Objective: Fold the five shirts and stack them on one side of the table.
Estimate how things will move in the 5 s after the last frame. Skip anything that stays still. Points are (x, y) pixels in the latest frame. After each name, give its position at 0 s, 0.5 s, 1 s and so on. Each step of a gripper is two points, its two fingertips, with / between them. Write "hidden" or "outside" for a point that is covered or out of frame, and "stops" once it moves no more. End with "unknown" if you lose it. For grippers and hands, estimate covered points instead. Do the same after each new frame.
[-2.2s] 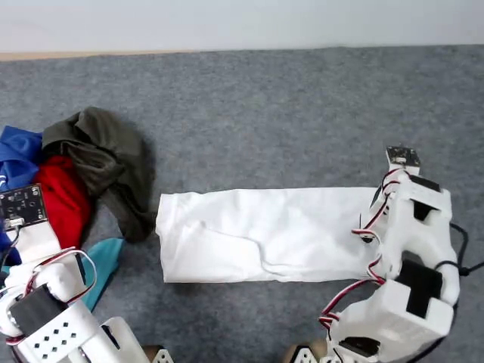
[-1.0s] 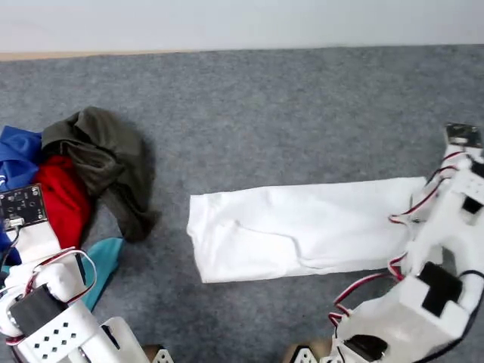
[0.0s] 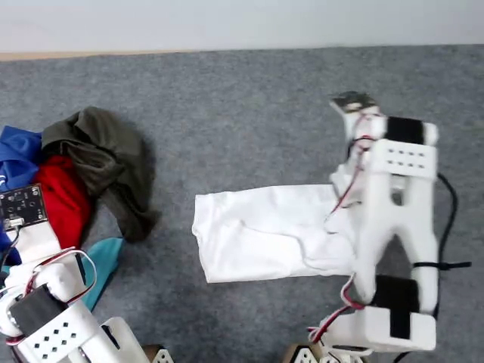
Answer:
white shirt: (290, 231) (271, 232) (259, 232) (254, 232) stops
right gripper: (358, 201)/(353, 203) (288, 209)/(284, 213) (235, 216)/(231, 221) (215, 218)/(211, 222) (208, 219)/(204, 224) (201, 218)/(197, 224) (203, 223)/(197, 234) (245, 203)/(235, 212) (256, 210)/(246, 218) (243, 236)/(234, 245) (243, 236)/(235, 245)

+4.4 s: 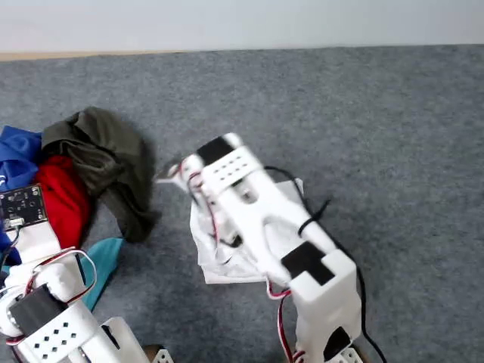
right gripper: (243, 236)/(234, 245) (243, 236)/(235, 245) (244, 235)/(235, 244) (224, 265)/(218, 275) (221, 263)/(215, 271) (212, 257)/(206, 266) (209, 254)/(204, 262) (232, 258)/(226, 267) (220, 233)/(214, 241) (204, 205)/(200, 212) (205, 203)/(200, 209)

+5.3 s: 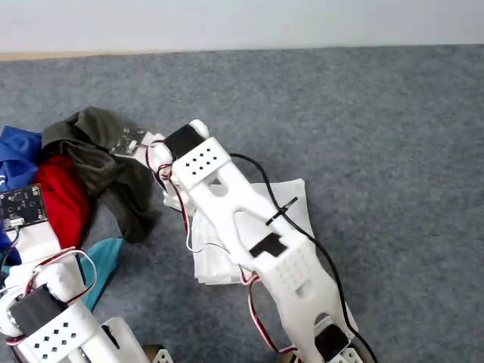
white shirt: (253, 232) (253, 233) (253, 233) (253, 233) (253, 233) (253, 233) (253, 233) (253, 233) (253, 235) (252, 229) (271, 202)
right gripper: (191, 203)/(186, 209) (207, 244)/(202, 251) (235, 253)/(226, 260) (272, 240)/(257, 247) (309, 227)/(288, 233) (318, 236)/(291, 244) (314, 242)/(289, 250) (309, 244)/(289, 251) (298, 252)/(288, 256) (307, 238)/(301, 240) (319, 198)/(314, 202)

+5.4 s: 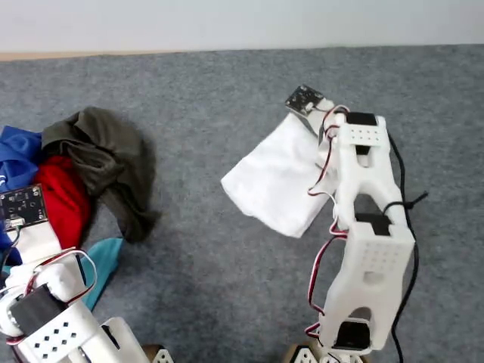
white shirt: (290, 175) (293, 168) (293, 168) (293, 168) (292, 167) (292, 166) (292, 165) (314, 167) (389, 192) (460, 217) hidden
right gripper: (328, 163)/(324, 167) (346, 150)/(335, 160) (339, 160)/(312, 163) (349, 184)/(305, 173) (341, 194)/(296, 179) (326, 190)/(294, 179) (314, 183)/(301, 178) (335, 175)/(327, 172) outside outside outside

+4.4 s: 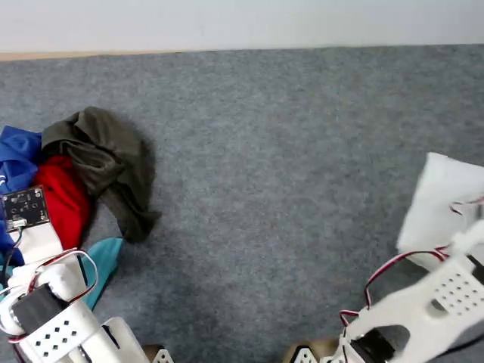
left gripper: (53, 258)/(60, 256) (53, 258)/(60, 256) (53, 258)/(60, 256) (53, 258)/(60, 256) (53, 258)/(60, 256) (53, 258)/(60, 256) (53, 258)/(60, 256) (53, 258)/(60, 256) (53, 258)/(60, 256) (41, 249)/(48, 247) (47, 243)/(54, 241)

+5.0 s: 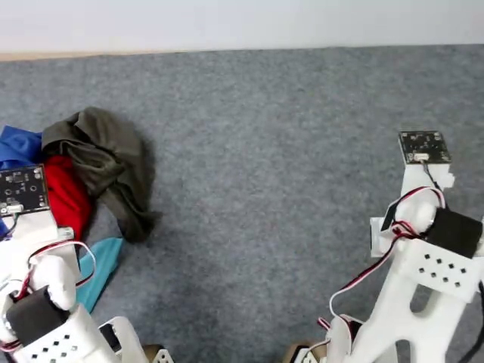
dark olive shirt: (108, 165) (108, 165) (108, 165) (107, 165) (110, 157) (139, 159) (183, 171) (209, 178) (209, 178) (208, 177) (206, 173)
left gripper: (47, 243)/(54, 241) (80, 187)/(97, 188) (98, 159)/(118, 161) (95, 172)/(106, 173) (104, 159)/(111, 160) (108, 142)/(119, 145) (103, 135)/(122, 139) (87, 137)/(114, 138) (117, 153)/(146, 156) (196, 161)/(218, 174) (208, 158)/(223, 167)
right gripper: (405, 222)/(398, 222) (422, 230)/(414, 229) (435, 237)/(427, 236) (443, 243)/(435, 241) (446, 245)/(439, 244) (445, 245)/(437, 244) (442, 245)/(435, 244) (436, 242)/(429, 242) (430, 237)/(422, 238) (433, 239)/(425, 240) (441, 244)/(433, 244)

